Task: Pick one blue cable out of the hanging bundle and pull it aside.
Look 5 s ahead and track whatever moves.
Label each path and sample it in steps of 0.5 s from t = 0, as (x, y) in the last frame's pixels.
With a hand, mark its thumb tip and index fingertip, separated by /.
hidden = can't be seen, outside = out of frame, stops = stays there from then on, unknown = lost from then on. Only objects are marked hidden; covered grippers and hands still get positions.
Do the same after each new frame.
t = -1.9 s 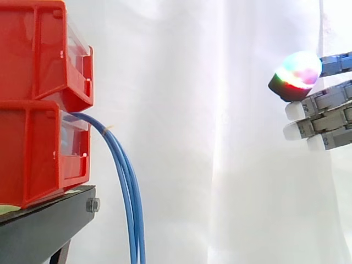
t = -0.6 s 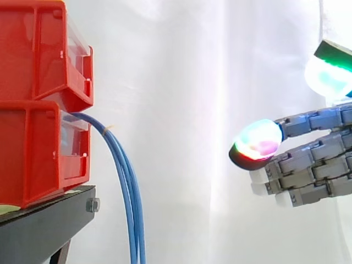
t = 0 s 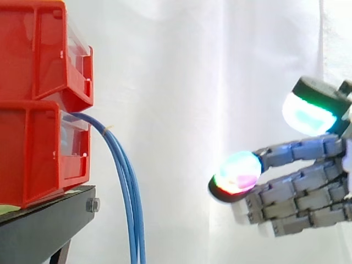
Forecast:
blue cable: (131, 172) (131, 172) (131, 172) (131, 172) (133, 171) (141, 169) (149, 165) (157, 161) (166, 155) (174, 143) (173, 143)
blue cable: (121, 175) (121, 175) (121, 175) (121, 175) (123, 174) (131, 172) (138, 169) (145, 165) (153, 160) (164, 147) (165, 148)
blue cable with yellow tie: (127, 173) (127, 173) (127, 173) (127, 173) (128, 172) (137, 169) (147, 164) (156, 159) (165, 153) (171, 144) (171, 145)
five-fingered robot hand: (296, 118)/(227, 175) (219, 152)/(155, 210) (194, 173)/(127, 232) (168, 168)/(103, 226) (152, 146)/(100, 203) (142, 126)/(102, 175) (141, 124)/(107, 165) (139, 122)/(112, 155) (140, 115)/(119, 142) (150, 87)/(129, 123) (158, 107)/(133, 125)

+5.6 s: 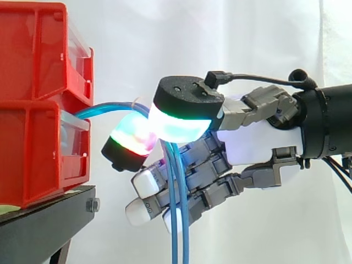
blue cable: (173, 144) (173, 143) (172, 142) (172, 141) (176, 145) (178, 145) (177, 142) (179, 147) (185, 143) (191, 140) (194, 135)
blue cable: (166, 148) (166, 147) (166, 145) (166, 144) (172, 148) (175, 147) (172, 146) (176, 149) (182, 145) (189, 143) (192, 137)
blue cable with yellow tie: (170, 146) (170, 145) (169, 144) (169, 143) (174, 147) (176, 147) (174, 145) (177, 148) (182, 144) (166, 160) (153, 168)
five-fingered robot hand: (168, 131)/(139, 127) (170, 130)/(139, 124) (173, 129)/(139, 122) (175, 128)/(140, 120) (157, 104)/(141, 125) (163, 109)/(145, 125) (166, 113)/(146, 125) (161, 113)/(148, 134) (164, 109)/(150, 129) (174, 103)/(158, 128) (174, 96)/(162, 123)

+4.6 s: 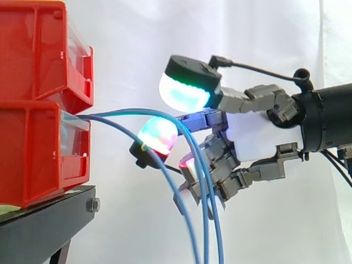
blue cable: (193, 140) (194, 135) (195, 133) (195, 134) (196, 135) (195, 134) (191, 132) (188, 131) (186, 131) (189, 135) (194, 134)
blue cable: (190, 142) (192, 136) (190, 136) (188, 137) (187, 137) (187, 137) (182, 138) (180, 138) (178, 138) (180, 142) (182, 138)
blue cable with yellow tie: (161, 164) (152, 168) (151, 168) (150, 168) (148, 169) (148, 169) (132, 170) (135, 170) stops
five-fingered robot hand: (176, 101)/(159, 129) (175, 98)/(162, 123) (178, 100)/(163, 122) (178, 98)/(162, 122) (175, 102)/(163, 124) (175, 95)/(162, 124) (183, 113)/(161, 121) (178, 102)/(157, 121) (174, 93)/(154, 122) (174, 91)/(157, 125) (197, 134)/(162, 121)

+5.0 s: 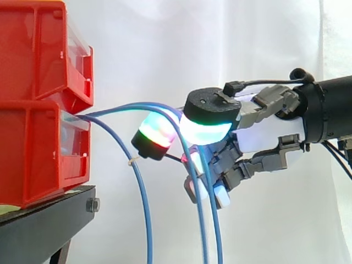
blue cable: (194, 134) (205, 124) (211, 121) (215, 126) (219, 133) (221, 136) (221, 137) (219, 136) stops
blue cable: (182, 138) (193, 132) (194, 130) (139, 165) (135, 172) stops
five-fingered robot hand: (197, 134)/(162, 121) (187, 88)/(165, 111) (186, 88)/(167, 108) (187, 94)/(168, 109) (194, 101)/(174, 119) (193, 101)/(178, 123) (197, 109)/(178, 125) (195, 108)/(179, 124) (191, 103)/(179, 123) (193, 101)/(180, 123) (190, 94)/(180, 122)

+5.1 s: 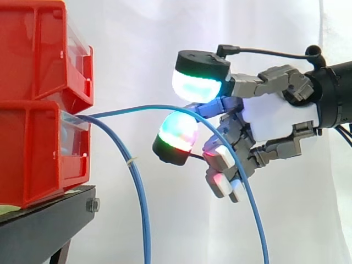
blue cable: (219, 135) (221, 136) (217, 137) (218, 137) (218, 137) (224, 136) (225, 133) (223, 139) (213, 140) (217, 145) (216, 146)
blue cable: (134, 172) (134, 172) (134, 172) (134, 172) (134, 172) (133, 172) (129, 173) (127, 174) stops
five-fingered robot hand: (190, 92)/(180, 122) (193, 104)/(180, 124) (199, 108)/(180, 124) (199, 109)/(180, 124) (199, 110)/(180, 124) (203, 109)/(184, 124) (215, 111)/(194, 127) (218, 119)/(194, 135) (216, 124)/(189, 138) (217, 126)/(190, 140) (217, 128)/(190, 141)

